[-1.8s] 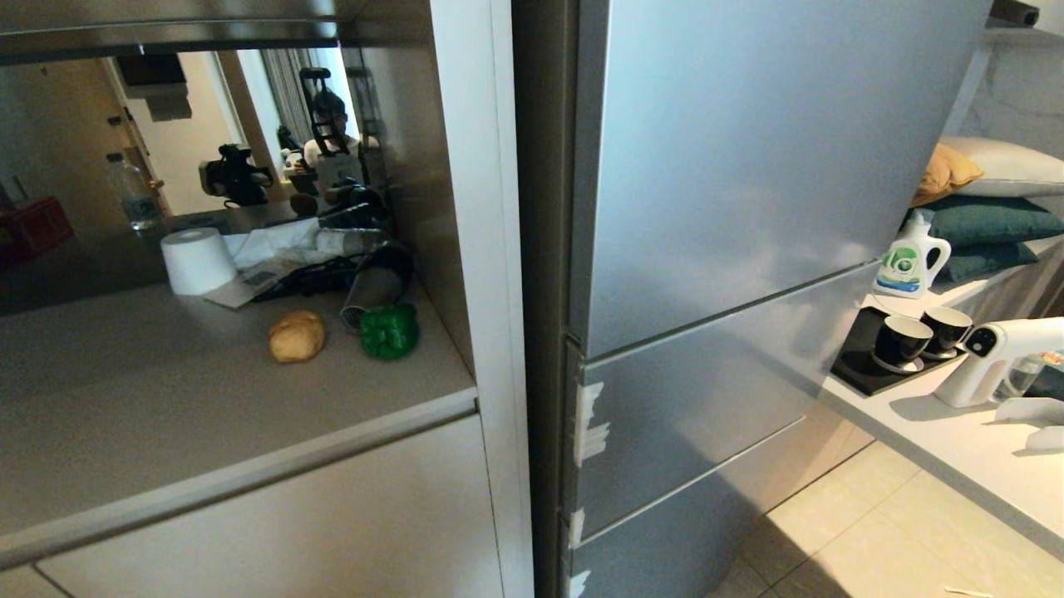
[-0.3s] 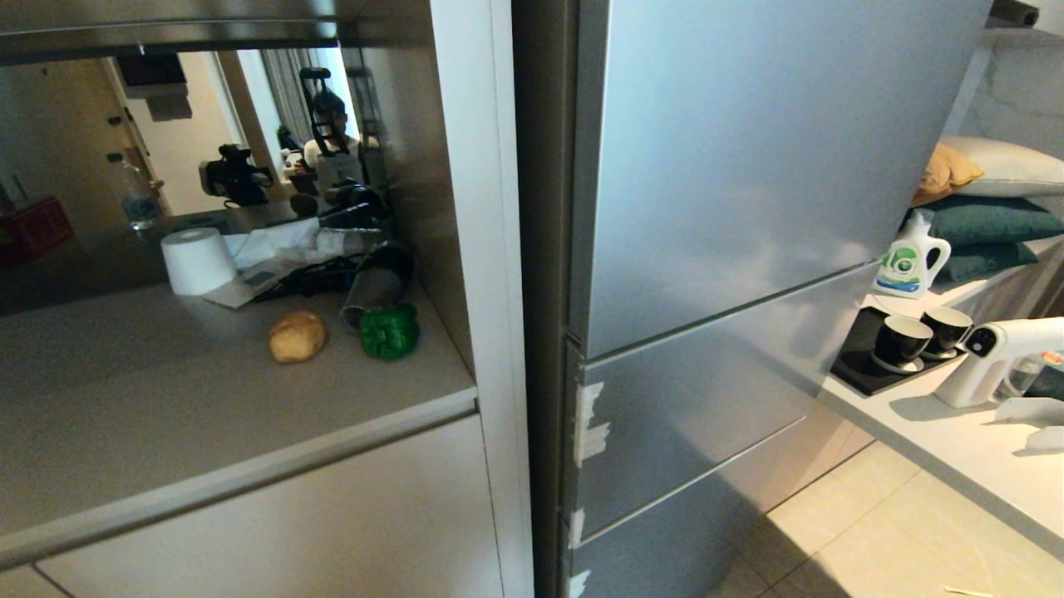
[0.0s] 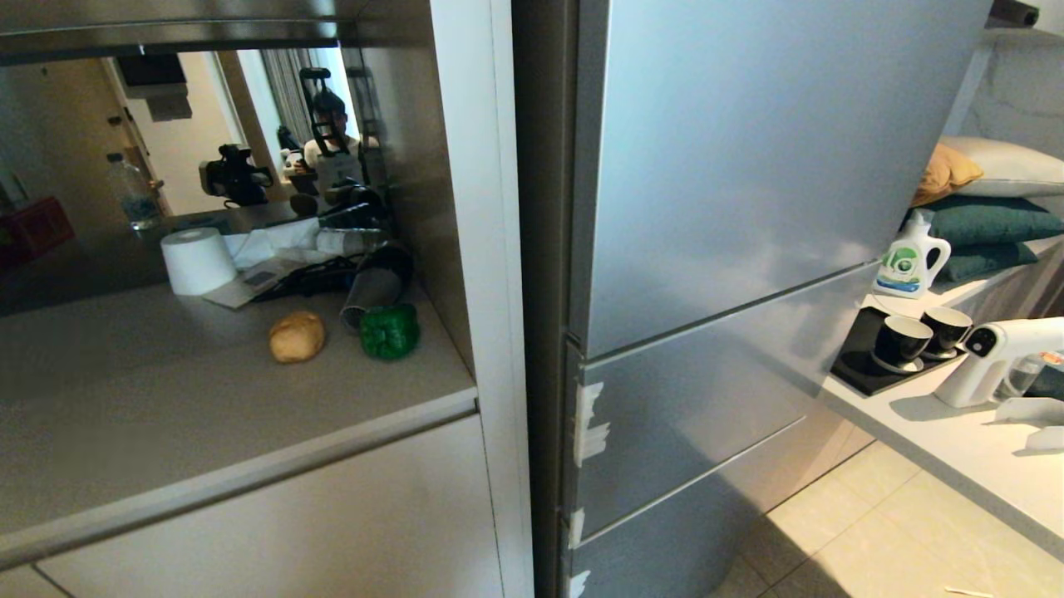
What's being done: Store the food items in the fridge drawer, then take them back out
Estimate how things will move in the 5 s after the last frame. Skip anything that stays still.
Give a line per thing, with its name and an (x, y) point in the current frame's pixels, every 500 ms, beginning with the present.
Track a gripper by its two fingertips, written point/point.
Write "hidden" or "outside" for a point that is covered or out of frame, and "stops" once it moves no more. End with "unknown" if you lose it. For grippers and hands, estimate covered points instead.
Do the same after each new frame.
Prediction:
silver middle fridge door: (705, 394) (705, 390) (706, 386) (708, 381) (709, 374) (712, 363) (716, 349) (721, 329) (668, 323) (601, 319) (546, 317)

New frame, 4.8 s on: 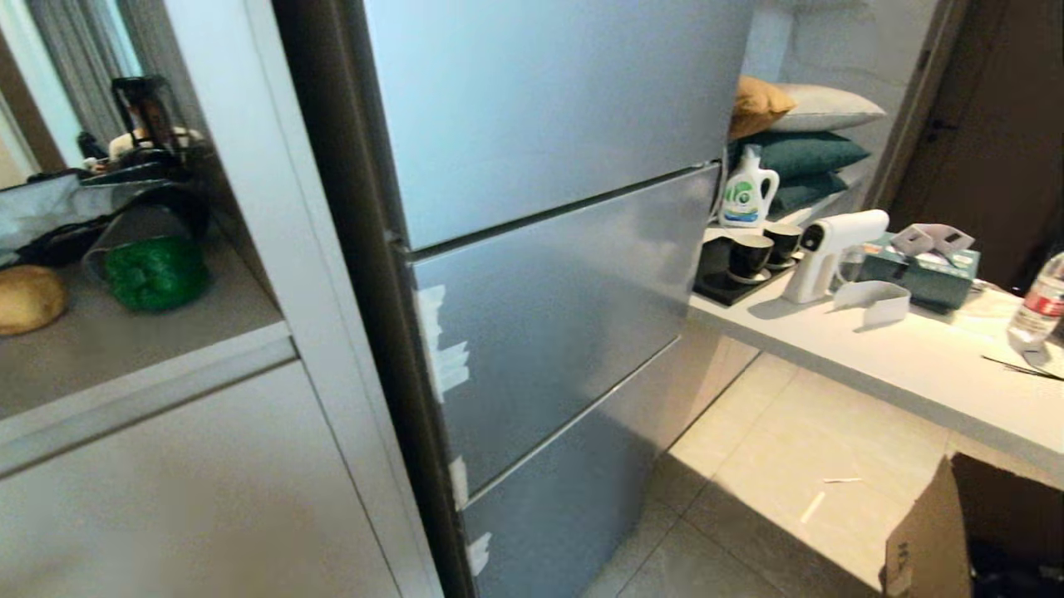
silver middle fridge door: (560, 317) (524, 316) (502, 316) (502, 316) (502, 316) (502, 316) (502, 316) (502, 316) (502, 316) (503, 317) (510, 321)
robot's left gripper: outside outside outside (208, 531)/(211, 534) (297, 415)/(300, 416) (315, 386)/(318, 386) (321, 352)/(324, 352) (332, 351)/(335, 352) (345, 349)/(348, 349) (363, 356)/(366, 356) (380, 371)/(383, 371)

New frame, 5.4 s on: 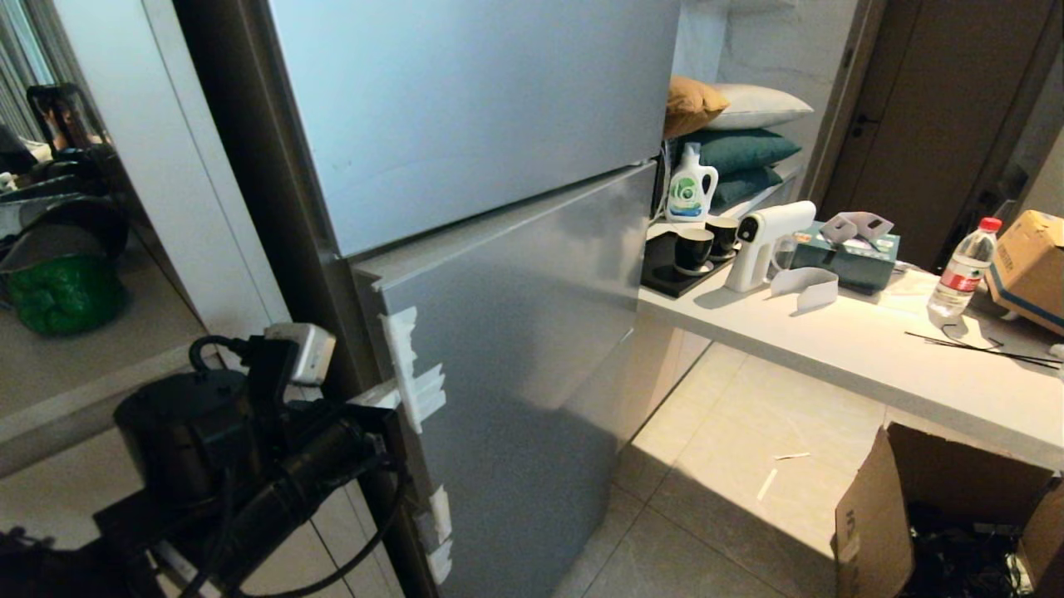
silver middle fridge door: (515, 326) (537, 341) (641, 372) (716, 365) (768, 332) (819, 299) stops
robot's left gripper: (396, 383)/(399, 383) (444, 412)/(447, 413) (500, 445)/(503, 446) (493, 447)/(497, 449) (366, 374)/(369, 374) (199, 380)/(203, 379) (102, 416)/(106, 415) outside outside outside outside

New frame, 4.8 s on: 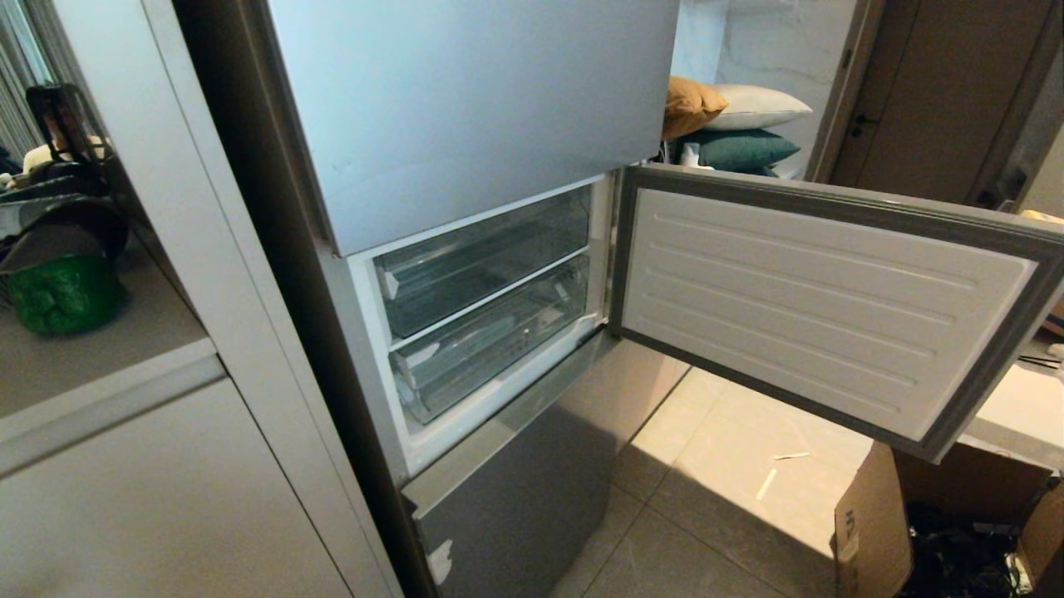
silver middle fridge door: (828, 297) (824, 297) (897, 315) (985, 336) (988, 336) (990, 337) (991, 337) (991, 337) (991, 337) (977, 330) (963, 319)

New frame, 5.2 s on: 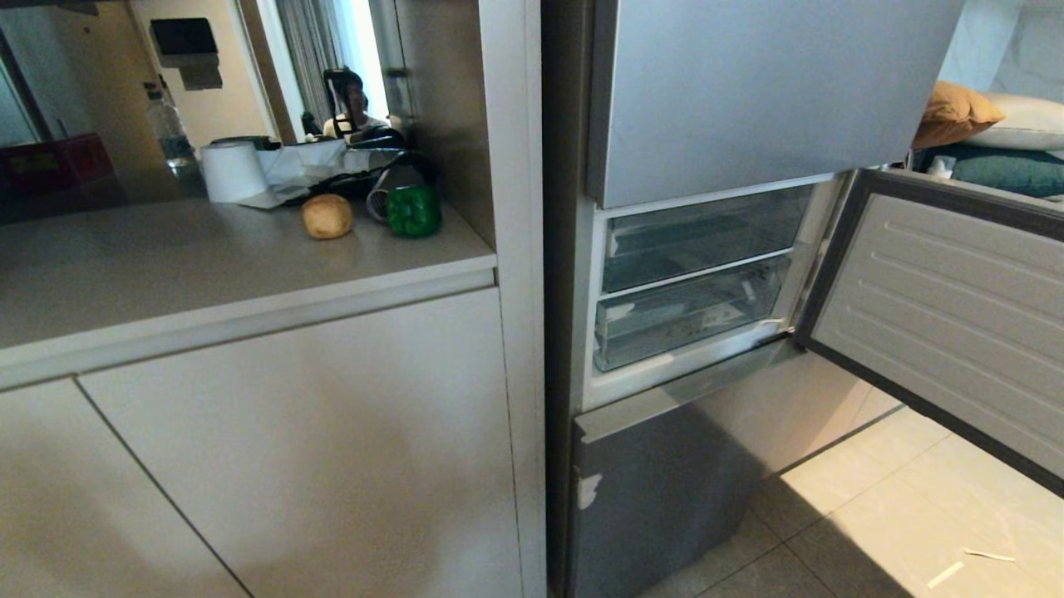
silver middle fridge door: (959, 316) (959, 316) (959, 316) (959, 316) (959, 316) (959, 316) (959, 316) (959, 316) (961, 318) (974, 330) (1004, 354)

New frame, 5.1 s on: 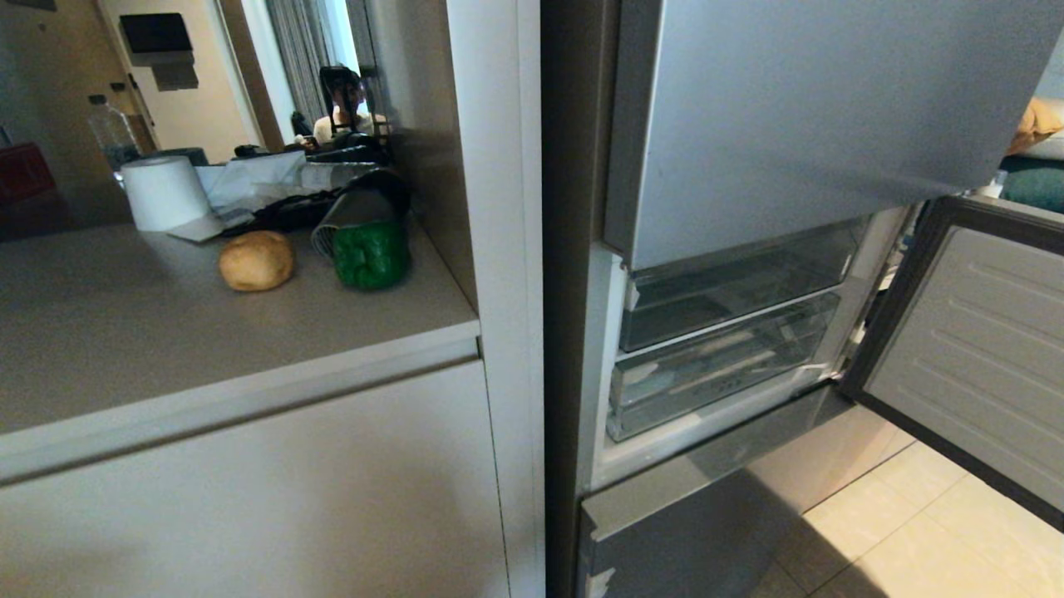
silver middle fridge door: (1008, 357) (1018, 362) (1018, 362) (1018, 362) (1018, 362) (1022, 349) (1031, 314) (1040, 275) stops
robot's right gripper: outside outside outside (1057, 543)/(1058, 543) (992, 511)/(993, 510) (980, 503)/(981, 502) (977, 509)/(978, 508) (967, 496)/(969, 495) (858, 449)/(858, 448) (779, 454)/(778, 452) (732, 404)/(746, 381)

